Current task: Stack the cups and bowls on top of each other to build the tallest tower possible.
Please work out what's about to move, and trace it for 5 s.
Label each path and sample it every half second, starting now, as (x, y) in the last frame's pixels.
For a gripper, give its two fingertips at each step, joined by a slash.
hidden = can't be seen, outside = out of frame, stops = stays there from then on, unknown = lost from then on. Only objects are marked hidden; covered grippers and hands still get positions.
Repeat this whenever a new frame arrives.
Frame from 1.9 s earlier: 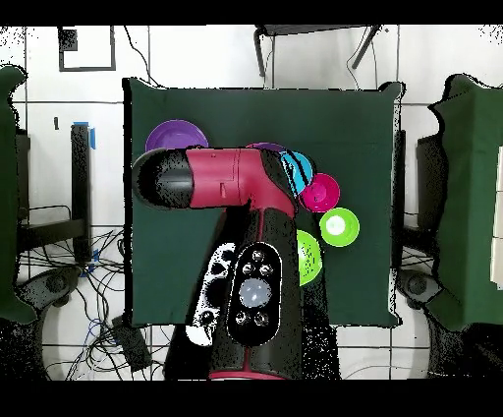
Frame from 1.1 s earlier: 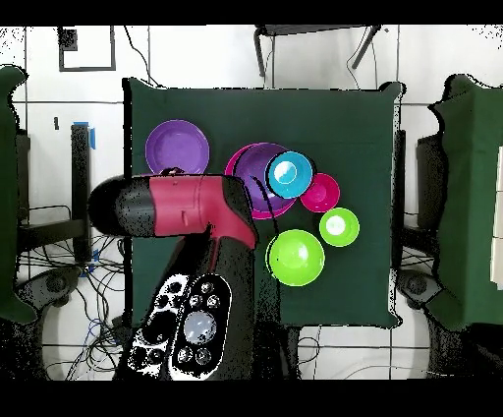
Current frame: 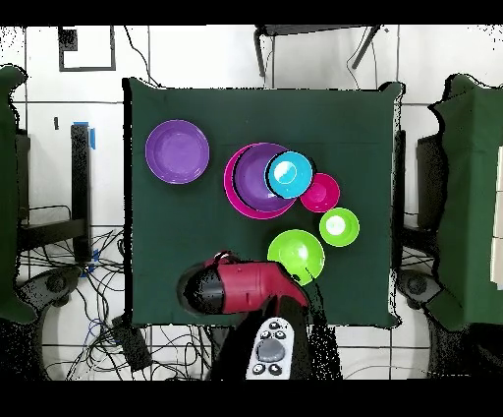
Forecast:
large green bowl: (296, 257) (296, 257) (296, 257) (296, 257) (297, 257) (297, 257) (297, 257) (297, 257) (308, 263) (312, 266) (311, 266)
gripper: (240, 259)/(253, 268) (257, 271)/(271, 278) (261, 269)/(275, 273) (262, 261)/(276, 264) (260, 254)/(275, 256) (260, 254)/(274, 254) (266, 260)/(280, 261) (276, 272)/(286, 272) (285, 268)/(285, 268) (285, 266)/(285, 266) (285, 262)/(285, 262)

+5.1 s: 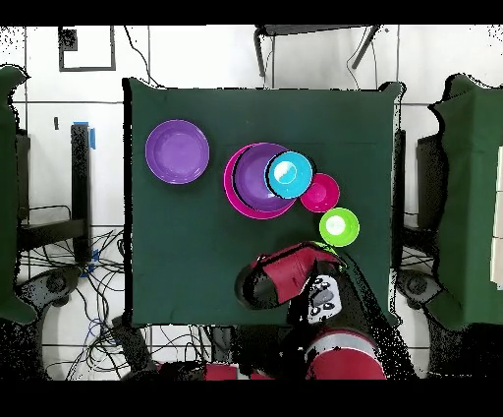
large green bowl: (311, 266) (307, 267) (304, 265) (303, 265) (305, 259) (305, 233) (300, 201) (295, 185) (289, 183) (285, 185) (284, 185)
gripper: (282, 258)/(282, 258) (278, 257)/(278, 257) (278, 259)/(278, 259) (281, 245)/(281, 245) (277, 209)/(277, 209) (274, 183)/(274, 183) (268, 171)/(268, 171) (260, 174)/(260, 174) (257, 175)/(257, 175) (258, 174)/(258, 174) (261, 172)/(261, 172)

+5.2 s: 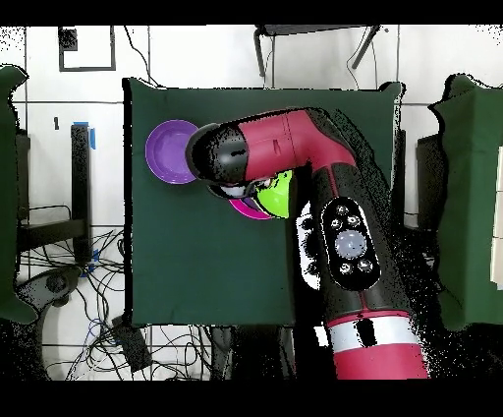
large green bowl: (284, 184) (287, 182) (290, 182) (293, 181) (293, 180) (293, 180) (295, 181) (297, 181) (298, 180) (299, 176) (301, 173)
large purple bowl: (270, 179) (271, 177) (272, 177) (274, 176) (274, 175) (274, 175) (275, 175) (276, 175) (278, 174) (280, 172) (281, 171)
gripper: (259, 173)/(259, 173) (260, 172)/(261, 172) (253, 166)/(269, 172) (252, 165)/(269, 170) (252, 164)/(268, 170) (252, 164)/(268, 170) (254, 164)/(270, 170) (255, 164)/(272, 169) (256, 162)/(273, 168) (258, 157)/(275, 164) (257, 156)/(274, 163)

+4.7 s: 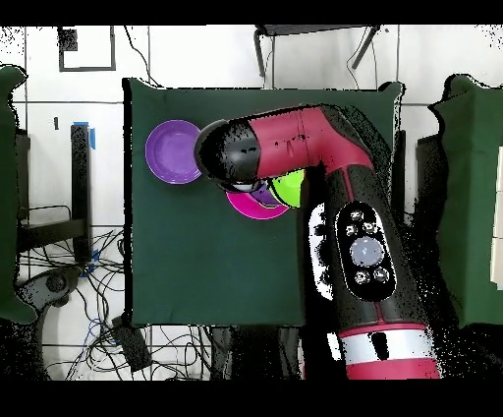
large green bowl: (299, 174) (302, 173) (297, 170) (295, 170) (301, 170) (301, 167) (300, 166) (300, 165) (300, 165) (297, 164) (295, 165)
gripper: (258, 156)/(275, 163) (258, 156)/(274, 162) (266, 157)/(266, 157) (264, 156)/(264, 156) (267, 156)/(267, 156) (270, 156)/(270, 156) (267, 154)/(267, 154) (265, 153)/(265, 153) stops

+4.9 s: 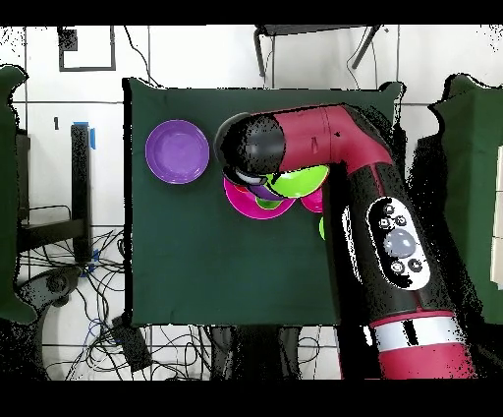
large green bowl: (296, 164) (294, 166) (289, 169) (272, 179) (250, 191) (252, 194) (254, 194) (253, 194) (248, 194) (238, 196) (224, 205)
large purple bowl: (277, 167) (278, 167) (278, 168) hidden hidden hidden hidden hidden hidden (288, 175) (288, 175)
gripper: (262, 153)/(262, 153) (261, 155)/(261, 155) (258, 158)/(258, 158) (239, 163)/(239, 163) (220, 177)/(220, 177) (225, 175)/(225, 175) (227, 176)/(227, 176) (230, 176)/(230, 176) (221, 179)/(221, 179) (210, 181)/(210, 181) (202, 188)/(202, 188)

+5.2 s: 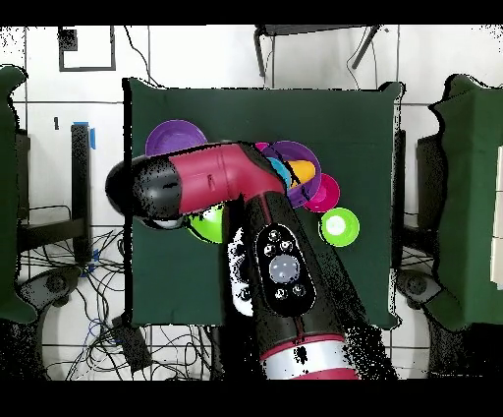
large green bowl: (217, 211) (178, 218) hidden (182, 235) (180, 230) stops
gripper: (181, 201)/(181, 201) (156, 215)/(158, 216) (159, 219)/(173, 226) (182, 209)/(196, 218) (198, 199)/(212, 209) (223, 178)/(236, 189) (239, 171)/(252, 183) (240, 170)/(253, 180) (240, 170)/(254, 179) (246, 161)/(259, 170) (245, 158)/(259, 167)

